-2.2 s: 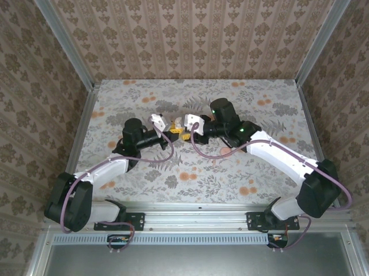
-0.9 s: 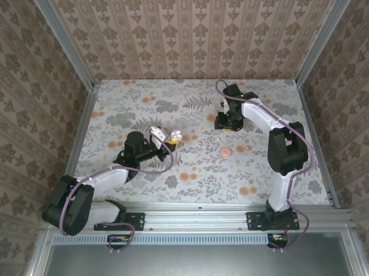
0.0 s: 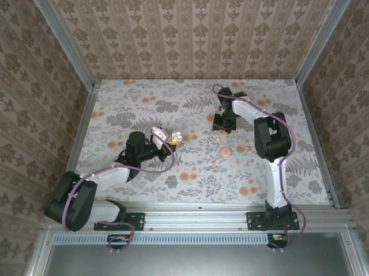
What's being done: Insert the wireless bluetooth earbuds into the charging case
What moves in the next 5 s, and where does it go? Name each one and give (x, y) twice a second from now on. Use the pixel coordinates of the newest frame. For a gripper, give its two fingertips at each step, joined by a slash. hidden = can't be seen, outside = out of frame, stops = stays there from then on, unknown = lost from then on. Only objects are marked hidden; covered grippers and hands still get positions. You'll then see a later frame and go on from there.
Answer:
robot's right gripper: (216, 132)/(222, 133) (214, 133)/(219, 134) (211, 135)/(215, 136) (210, 137)/(215, 138) (218, 131)/(223, 132) (216, 133)/(221, 134) (214, 134)/(219, 135) (211, 135)/(215, 136) (210, 141)/(214, 141) (211, 144)/(215, 144) (219, 140)/(224, 142)

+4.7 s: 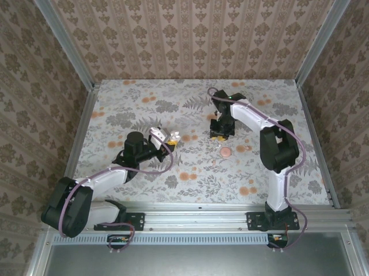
white earbud: (219, 145) (219, 145) (217, 145) (214, 145) (211, 145) stops
robot's right gripper: (214, 139)/(219, 140) (218, 141)/(223, 143) (216, 143)/(221, 145) (212, 143)/(217, 145) (211, 142)/(216, 144) (210, 139)/(215, 140) (209, 141)/(214, 142) (209, 143)/(214, 144) (210, 143)/(213, 144) stops

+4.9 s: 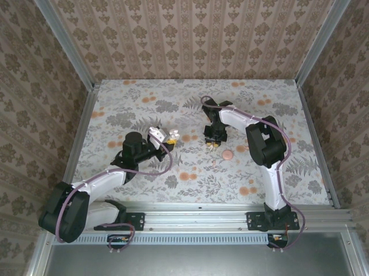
white charging case: (174, 135) (177, 139) (185, 141) (189, 141) (189, 139) stops
robot's left gripper: (173, 138)/(175, 140) (176, 142)/(178, 144) (185, 145)/(186, 147) (188, 145)/(190, 147) (189, 142)/(191, 144) stops
robot's right gripper: (210, 145)/(213, 146) (211, 146)/(214, 146) (205, 138)/(207, 139) (199, 133)/(202, 134) (195, 132)/(198, 133) (194, 132)/(196, 132) (193, 133)/(195, 133) (194, 132)/(196, 132) (194, 134)/(196, 134) stops

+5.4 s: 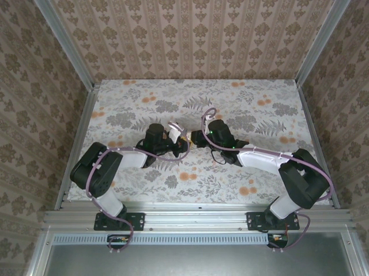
robot's right gripper: (192, 134)/(195, 134) (193, 132)/(196, 131) (193, 132)/(196, 132) (195, 130)/(198, 130) (195, 128)/(199, 128) (201, 129)/(205, 130) (203, 133)/(207, 132) (202, 139)/(207, 130) (202, 142)/(203, 133) (197, 143)/(197, 136) (195, 143)/(194, 138)

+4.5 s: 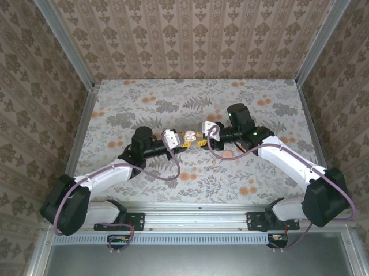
robot's left gripper: (189, 139)/(190, 142) (189, 140)/(190, 144) (189, 140)/(190, 144) (189, 140)/(190, 143) (189, 141)/(190, 144) (189, 141)/(190, 145) (189, 141)/(190, 144) (189, 141)/(190, 144) (188, 141)/(190, 145) (172, 129)/(183, 146) (131, 120)/(149, 122)
robot's right gripper: (197, 143)/(197, 136) (195, 143)/(194, 138) (200, 144)/(200, 133) (198, 143)/(197, 127) (193, 146)/(190, 132) (199, 149)/(197, 138) (198, 147)/(196, 136) (192, 146)/(191, 138) (192, 144)/(191, 141) (196, 145)/(195, 142) (190, 139)/(190, 137)

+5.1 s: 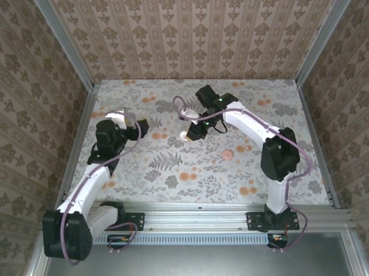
white charging case: (184, 136) (180, 137) (175, 138) stops
robot's left gripper: (127, 120)/(144, 120) (124, 128)/(140, 123) (126, 131)/(142, 125) (128, 133)/(143, 127) (128, 133)/(142, 127) (128, 133)/(143, 127) (137, 135)/(153, 131) (152, 132)/(168, 130) (172, 136)/(188, 137) (178, 137)/(193, 137) (175, 135)/(191, 134)
robot's right gripper: (188, 138)/(189, 136) (178, 135)/(180, 134) (175, 139)/(177, 139) (174, 142)/(178, 141) (174, 140)/(180, 139) (176, 138)/(182, 137) (179, 127)/(186, 124) (196, 127)/(204, 125) (226, 143)/(236, 144) (231, 157)/(243, 159) (226, 151)/(239, 154)

